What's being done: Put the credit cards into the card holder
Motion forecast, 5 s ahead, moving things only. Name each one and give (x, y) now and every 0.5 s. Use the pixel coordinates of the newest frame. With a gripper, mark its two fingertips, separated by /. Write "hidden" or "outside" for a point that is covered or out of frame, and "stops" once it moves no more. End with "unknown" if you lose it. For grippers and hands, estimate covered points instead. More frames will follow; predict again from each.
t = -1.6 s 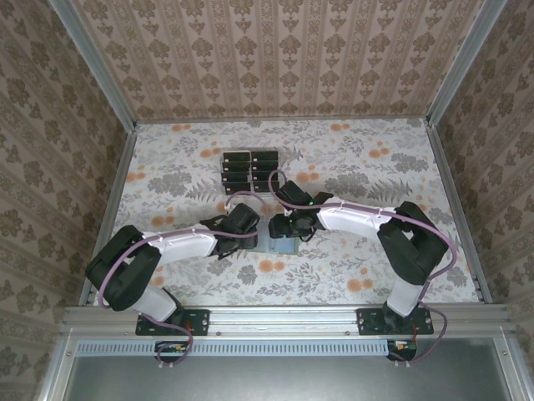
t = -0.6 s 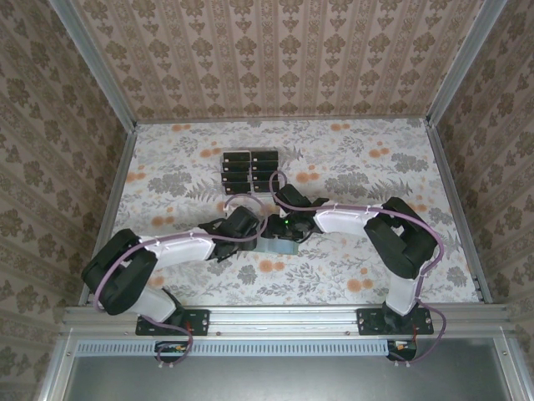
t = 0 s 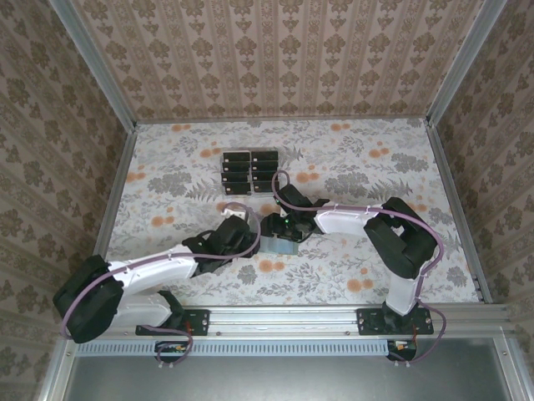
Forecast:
robot's left gripper: (240, 237)/(255, 238) (250, 238)/(265, 242) (255, 238)/(269, 241) (257, 237)/(271, 241) (255, 236)/(269, 240) stops
robot's right gripper: (263, 233)/(277, 235) (262, 232)/(277, 236) (262, 232)/(277, 236) (262, 232)/(277, 236) (262, 231)/(278, 235) (271, 224)/(287, 229) (270, 228)/(285, 233) (270, 230)/(285, 235) (273, 233)/(289, 237) (270, 231)/(285, 236) (268, 229)/(284, 234)

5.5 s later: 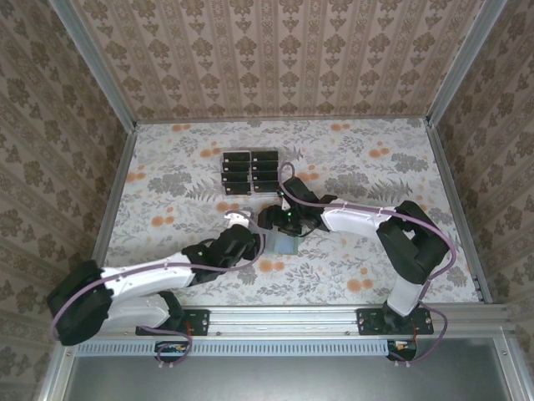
clear tiered stand with black cards: (250, 172) (250, 172) (250, 172) (250, 172) (252, 173) (263, 175) (274, 177) (280, 179) stops
black credit card: (266, 186) (266, 186) (266, 186) (266, 186) (268, 187) (278, 190) (288, 193) (294, 194) stops
robot's left gripper: (244, 232)/(260, 235) (224, 229)/(244, 229) (206, 225)/(234, 219) (187, 194)/(212, 181) (208, 169)/(226, 155) (222, 161)/(237, 147) (242, 164)/(256, 151) (235, 166)/(249, 151) (211, 178)/(231, 163) (208, 193)/(229, 179) (208, 196)/(228, 182)
robot's right gripper: (260, 225)/(275, 230) (248, 229)/(263, 233) (247, 199)/(264, 200) (260, 170)/(277, 166) (284, 179)/(301, 178) (298, 175)/(315, 176) (299, 177)/(316, 178) (298, 177)/(313, 174) (288, 194)/(299, 184) (290, 195)/(298, 186) (293, 195)/(298, 189)

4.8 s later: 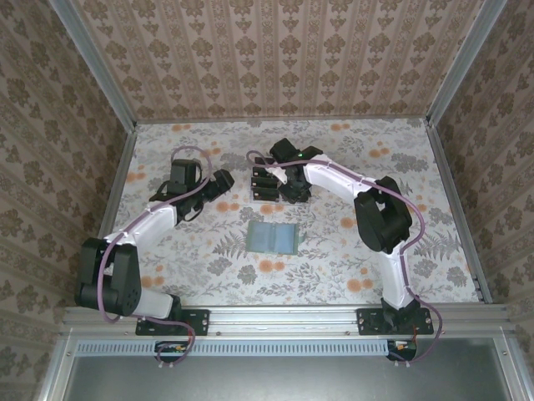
black credit card: (295, 195) (295, 195) (295, 195) (292, 194) (288, 194) (284, 194) (282, 205) (281, 226) (279, 229) (279, 236) (282, 234)
robot's left gripper: (208, 195)/(229, 180) (208, 196)/(228, 181) (209, 196)/(229, 182) (209, 196)/(230, 182) (210, 197)/(230, 182) (210, 197)/(230, 182) (211, 210)/(236, 201) (214, 227)/(242, 224) (219, 229)/(248, 231) (222, 230)/(251, 234) (224, 231)/(252, 236)
robot's right gripper: (291, 196)/(298, 189) (294, 194)/(298, 189) (293, 196)/(299, 187) (294, 196)/(297, 192) (294, 195)/(294, 195) (288, 187)/(288, 187) (284, 198)/(284, 198) (287, 229)/(287, 229) (280, 226)/(280, 226) (283, 235)/(283, 235) (287, 232)/(287, 232)

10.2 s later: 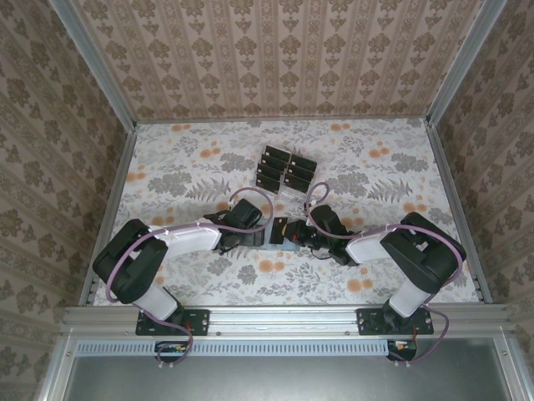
robot's left gripper: (228, 232)/(256, 234) (228, 232)/(256, 234) (228, 232)/(256, 234) (228, 232)/(256, 234) (227, 232)/(255, 234) (227, 233)/(255, 234) (226, 233)/(254, 234) (208, 236)/(237, 235) (209, 237)/(237, 237) (212, 237)/(240, 238) (216, 237)/(244, 239)
robot's right gripper: (284, 231)/(284, 231) (284, 235)/(284, 235) (283, 238)/(283, 238) (280, 237)/(280, 237) (281, 236)/(281, 236) (281, 235)/(281, 235) (278, 234)/(278, 234) (277, 233)/(277, 233) (272, 229)/(279, 233) (275, 230)/(285, 234) (279, 233)/(291, 236)

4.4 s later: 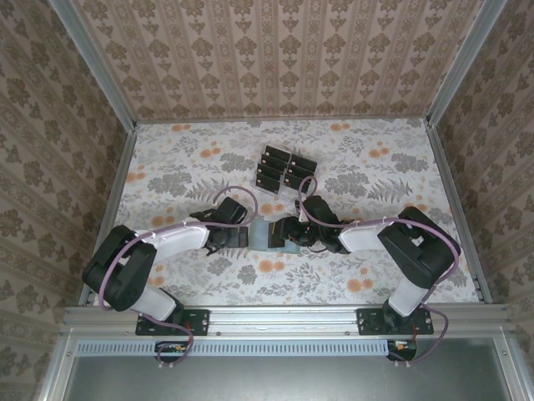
robot's right gripper: (275, 230)/(284, 234) (279, 232)/(291, 235) (274, 237)/(287, 238) (274, 238)/(288, 239) (278, 238)/(293, 238) (275, 240)/(289, 240) (270, 239)/(284, 239) (273, 233)/(288, 234) (272, 235)/(286, 236) (268, 235)/(282, 236) (263, 237)/(276, 238)

